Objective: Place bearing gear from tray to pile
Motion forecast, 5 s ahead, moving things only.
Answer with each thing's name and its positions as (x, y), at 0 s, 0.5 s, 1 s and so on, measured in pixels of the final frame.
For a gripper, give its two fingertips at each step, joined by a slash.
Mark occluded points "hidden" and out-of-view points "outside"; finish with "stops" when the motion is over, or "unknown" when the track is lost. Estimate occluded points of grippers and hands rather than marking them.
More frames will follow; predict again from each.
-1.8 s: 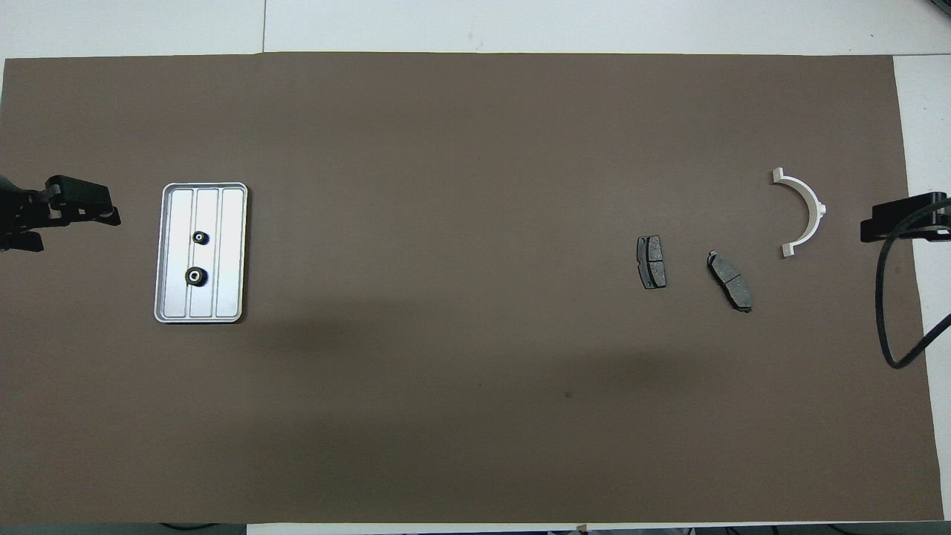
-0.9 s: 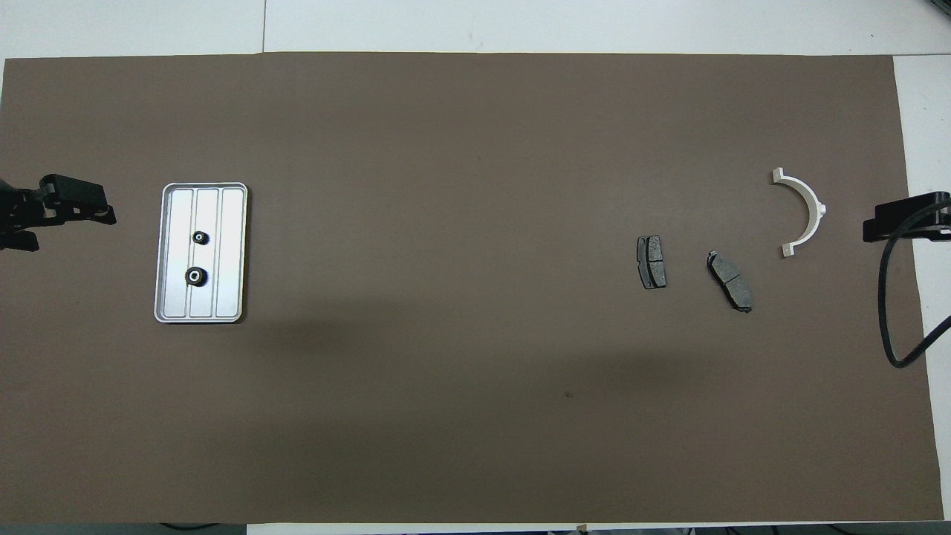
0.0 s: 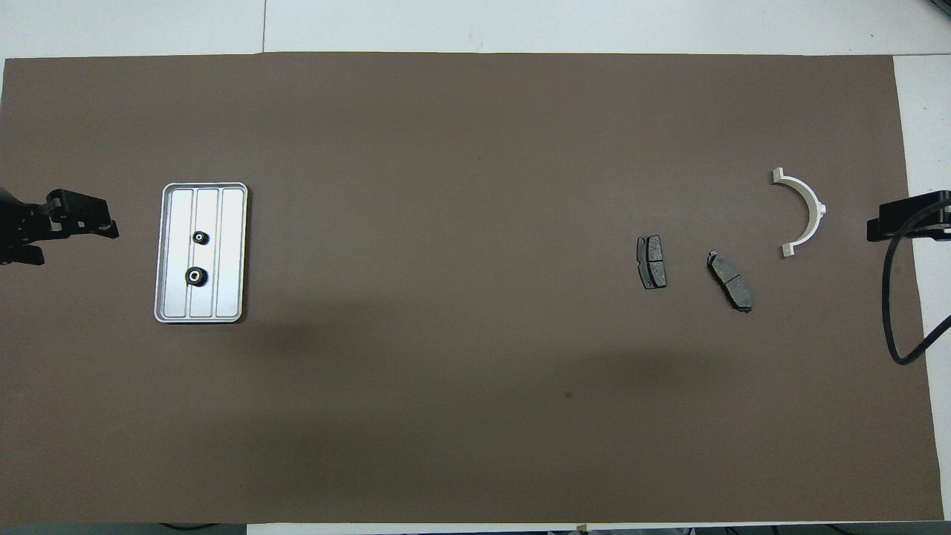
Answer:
robot's left gripper: (108, 229)/(37, 254) (156, 246)/(95, 265) (185, 271)/(134, 281) (197, 269)/(165, 275) (201, 268)/(168, 273) (204, 269)/(172, 274) (206, 269)/(174, 274) (207, 270)/(175, 274) (206, 272)/(180, 276) (204, 272)/(185, 275) (203, 258)/(184, 263)
robot's right gripper: outside/(875, 231) outside/(873, 230) outside/(871, 226) (936, 217)/(854, 209) (931, 206)/(850, 198) (909, 186)/(832, 179) stops

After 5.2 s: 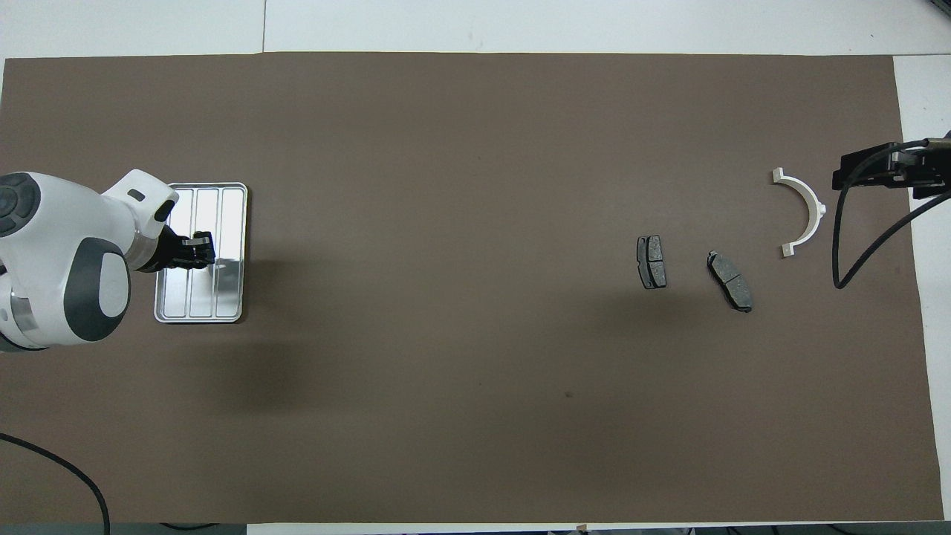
larger black bearing gear: (201, 260) (296, 253) hidden hidden hidden hidden (437, 256) (437, 256) (437, 256) hidden hidden
robot's left gripper: (217, 251)/(197, 256) (305, 244)/(287, 253) (402, 251)/(385, 262) (448, 256)/(432, 266) (450, 262)/(434, 272) (443, 237)/(408, 260) (376, 213)/(330, 241) (237, 206)/(187, 229) (203, 228)/(170, 237) (199, 232)/(172, 240) (205, 234)/(178, 242)
robot's right gripper: (919, 188)/(841, 181) (920, 188)/(843, 181) (916, 188)/(839, 181) (828, 158)/(755, 157) (786, 160)/(715, 163) (780, 161)/(710, 164) (732, 168)/(665, 168) (635, 186)/(570, 188) (528, 209)/(469, 220) (480, 219)/(425, 226) (455, 227)/(401, 233)

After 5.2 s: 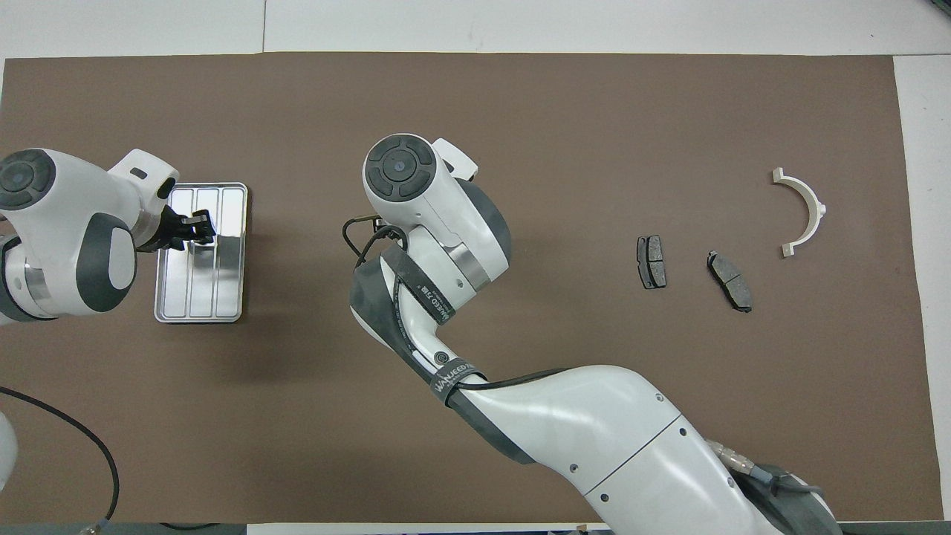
smaller black bearing gear: (201, 238) (201, 238) (201, 239) (204, 242) (205, 239) (206, 236) (208, 232) (221, 231) (256, 228) (334, 231) hidden
robot's left gripper: (206, 234)/(179, 242) (209, 236)/(182, 243) (209, 236)/(187, 242) (205, 236)/(192, 240) (208, 237)/(195, 241) (211, 227)/(198, 232) (216, 226)/(204, 231) (231, 226)/(218, 231) (257, 224)/(245, 231) (350, 222)/(339, 231) (433, 238)/(421, 246)
robot's right gripper: (454, 228)/(402, 233) (457, 229)/(405, 235) (463, 244)/(412, 249) (458, 255)/(408, 260) (453, 256)/(403, 260) (454, 258)/(412, 261) (442, 258)/(419, 260) (441, 257)/(421, 258) (486, 203)/(465, 201) (651, 153)/(627, 150) (796, 169)/(772, 167)

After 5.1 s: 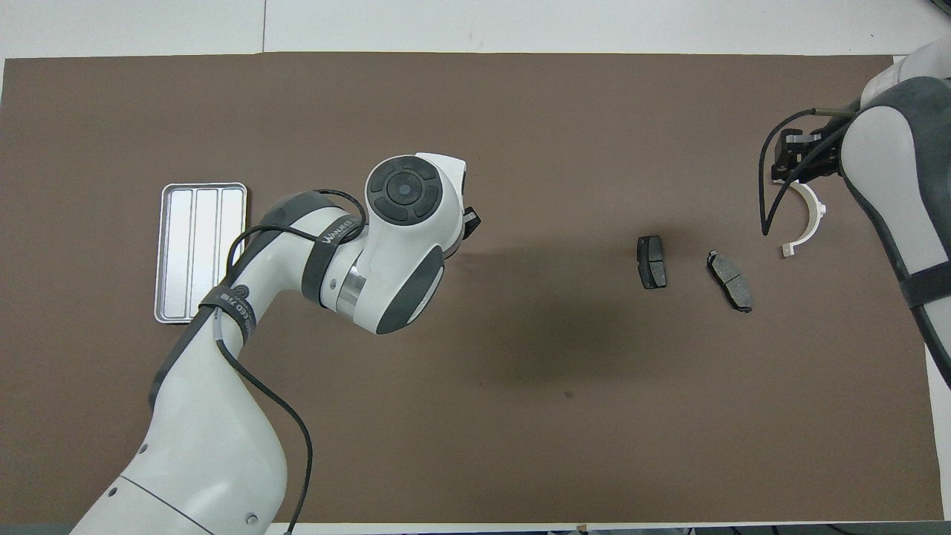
robot's left gripper: (446, 242)/(434, 249) (456, 250)/(445, 257) (454, 257)/(443, 264) (458, 252)/(433, 268) (415, 206)/(372, 240) (325, 186)/(274, 221) (243, 198)/(183, 229) (167, 225)/(96, 255) (147, 226)/(77, 259) (150, 224)/(79, 256) (151, 218)/(81, 251)
robot's right gripper: (799, 175)/(775, 172) (784, 200)/(761, 197) (790, 210)/(768, 208) (778, 214)/(757, 212) (760, 215)/(740, 214) (753, 213)/(734, 212) (754, 213)/(733, 212) (753, 209)/(726, 208) (725, 152)/(664, 159) (611, 155)/(548, 164) (527, 195)/(469, 205)

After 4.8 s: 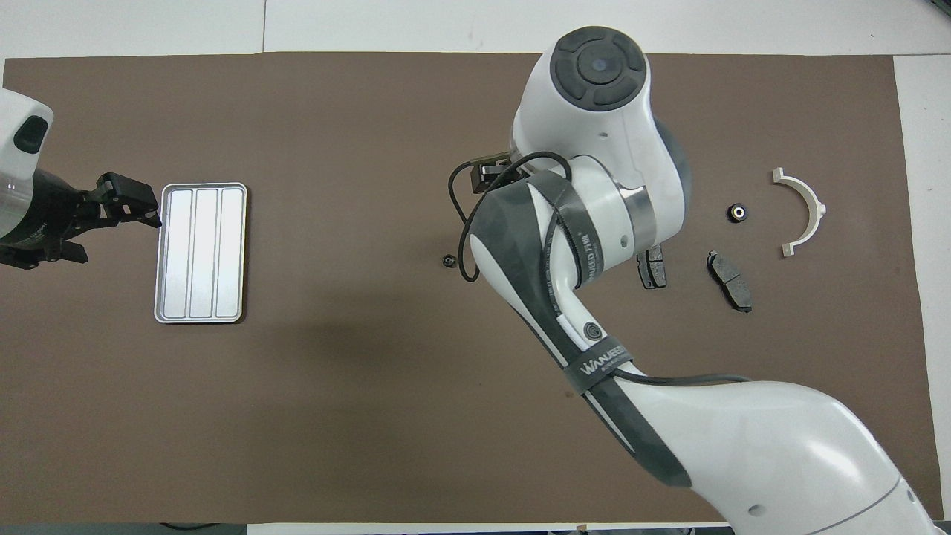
robot's right gripper: (552, 182)/(491, 191) (501, 208)/(448, 220) (471, 223)/(420, 237) (469, 229)/(419, 243) (478, 252)/(429, 264) stops

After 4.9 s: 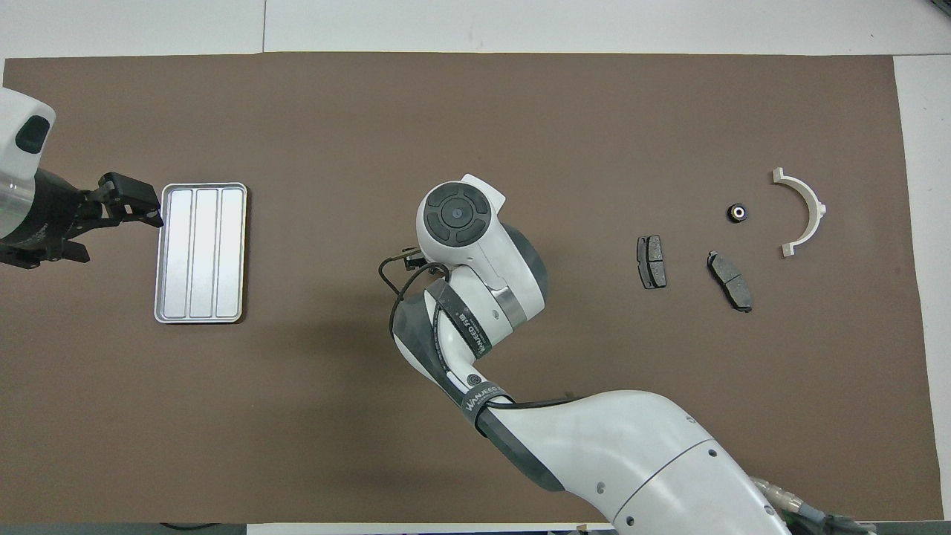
robot's right gripper: (472, 252)/(426, 262) (468, 253)/(431, 261) (465, 254)/(434, 261) (461, 255)/(438, 260) (457, 255)/(442, 258) (456, 255)/(443, 258) (471, 232)/(458, 234) (585, 174)/(569, 174) (712, 166)/(697, 165) (739, 200)/(724, 199) (742, 196)/(727, 195)

